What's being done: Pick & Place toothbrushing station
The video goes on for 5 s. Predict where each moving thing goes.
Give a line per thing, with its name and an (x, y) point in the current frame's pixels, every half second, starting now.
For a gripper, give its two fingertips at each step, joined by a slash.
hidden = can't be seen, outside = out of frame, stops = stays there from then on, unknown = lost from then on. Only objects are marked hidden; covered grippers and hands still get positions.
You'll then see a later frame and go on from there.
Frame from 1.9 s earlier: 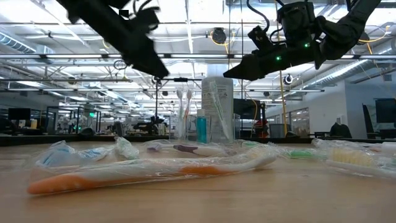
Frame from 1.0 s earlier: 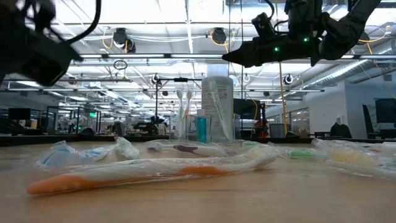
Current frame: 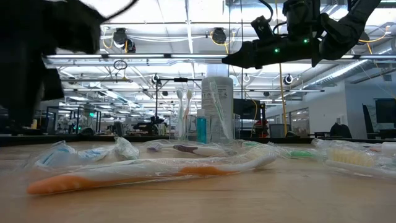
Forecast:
small blue mouthwash bottle: hidden hidden (17, 170) (18, 171) (20, 172) (21, 172) (41, 131) (91, 110) (147, 97) (187, 98) (187, 109)
robot's left gripper: (17, 120)/outside outside outside outside outside outside outside (163, 44)/(158, 52) (178, 64)/(173, 70) (188, 86)/(182, 90) (190, 96)/(184, 99)
robot's right gripper: (225, 60)/(228, 60) (225, 63)/(228, 63) (225, 65)/(228, 65) (226, 71)/(229, 70) (226, 70)/(229, 70) (226, 70)/(229, 70) (226, 70)/(229, 70) (226, 73)/(229, 73) (233, 97)/(236, 97) (232, 94)/(234, 95) (234, 98)/(236, 98)

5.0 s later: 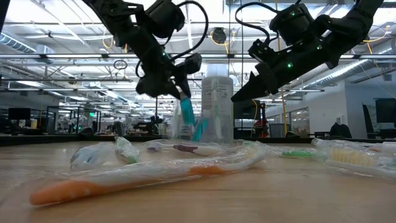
small blue mouthwash bottle: (187, 109) (194, 125) stops
wrapped gray and white toothbrush: (342, 146) (342, 146) (342, 146) (342, 146) (342, 146) (342, 146) (342, 146) (337, 147) (304, 125) (251, 78) (223, 76)
robot's left gripper: (190, 96)/(184, 99) (197, 98)/(187, 105) (214, 67)/(206, 82) (179, 35)/(181, 42) (139, 51)/(142, 49) (135, 70)/(137, 70) (136, 70)/(137, 69) (143, 62)/(145, 62) (144, 62)/(146, 61) (148, 58)/(149, 57) (152, 52)/(154, 52)
robot's right gripper: (234, 98)/(236, 98) (233, 97)/(235, 97) (233, 97)/(235, 97) (233, 97)/(235, 97) (234, 98)/(237, 99) (286, 96)/(290, 101) (326, 127)/(335, 133) (322, 145)/(329, 148) (302, 140)/(302, 140) (247, 36)/(247, 36) (208, 63)/(208, 63)

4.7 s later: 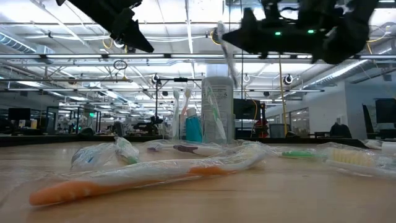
wrapped gray and white toothbrush: (228, 56) (220, 90) (215, 111) stops
wrapped orange and white toothbrush: (385, 147) (385, 147) (385, 147) (385, 147) (385, 147) (385, 147) (385, 147) (385, 147) (385, 147) (385, 147) (358, 143)
robot's right gripper: (224, 38)/(224, 38) (211, 83)/(211, 83) (222, 85)/(223, 85) (220, 98)/(226, 96) (239, 85)/(246, 82) (306, 108)/(313, 109) (358, 125)/(366, 122) (381, 129)/(389, 124) outside outside (369, 138)/(369, 137)

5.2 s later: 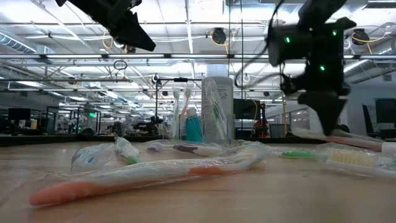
wrapped orange and white toothbrush: (340, 140) (262, 107) (220, 74) (210, 69) (214, 103) (217, 111) stops
robot's left gripper: (154, 50)/(155, 47) (154, 50)/(155, 47) (157, 49)/(160, 45) (175, 53)/(178, 48) (171, 50)/(174, 45) (171, 49)/(174, 45) (171, 49)/(174, 44) (172, 49)/(174, 44) (174, 44)/(177, 39) (176, 40)/(179, 35) (176, 40)/(178, 35)
robot's right gripper: (332, 129)/(332, 129) (250, 94)/(250, 94) (219, 59)/(219, 59) (211, 56)/(211, 56) (213, 92)/(213, 92) (227, 107)/(228, 107) (252, 101)/(257, 101) outside outside outside outside

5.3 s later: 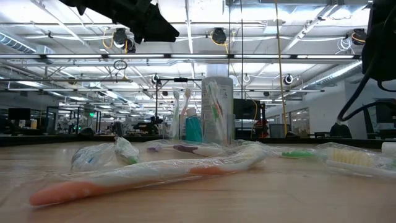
wrapped blue and white toothbrush: hidden hidden (379, 141) (333, 120) (282, 91) (235, 44) (226, 42) (226, 41) (225, 38) (222, 39) (217, 50)
robot's left gripper: (176, 40)/(178, 35) (176, 40)/(178, 35) (176, 40)/(178, 35) (176, 40)/(178, 35) (176, 40)/(178, 35) (186, 43)/(188, 35) (213, 43)/(215, 35) (222, 40)/(224, 32) (220, 42)/(224, 34) (224, 35)/(227, 30) (221, 42)/(222, 41)
robot's right gripper: outside outside outside (392, 134)/(393, 135) (294, 100)/(295, 101) (232, 58)/(232, 58) (228, 63)/(228, 63) (227, 62)/(227, 62) (225, 58)/(226, 59) (219, 60)/(219, 60) (222, 71)/(223, 73)

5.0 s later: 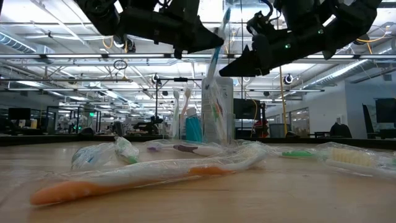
wrapped blue and white toothbrush: (217, 50) (204, 69) (192, 89) (182, 105) (182, 109) (184, 112) stops
robot's left gripper: (221, 42)/(222, 41) (187, 38)/(188, 38) (186, 79)/(187, 79) (186, 96)/(188, 95) (174, 107)/(181, 106) (167, 74)/(174, 70) (146, 103)/(138, 99) (133, 137)/(125, 140) (131, 145)/(127, 147) (144, 125)/(143, 125) (118, 147)/(105, 148)
robot's right gripper: (222, 71)/(223, 73) (226, 82)/(227, 83) (226, 83)/(228, 85) (226, 83)/(228, 85) (226, 83)/(228, 85) (229, 88)/(230, 90) stops

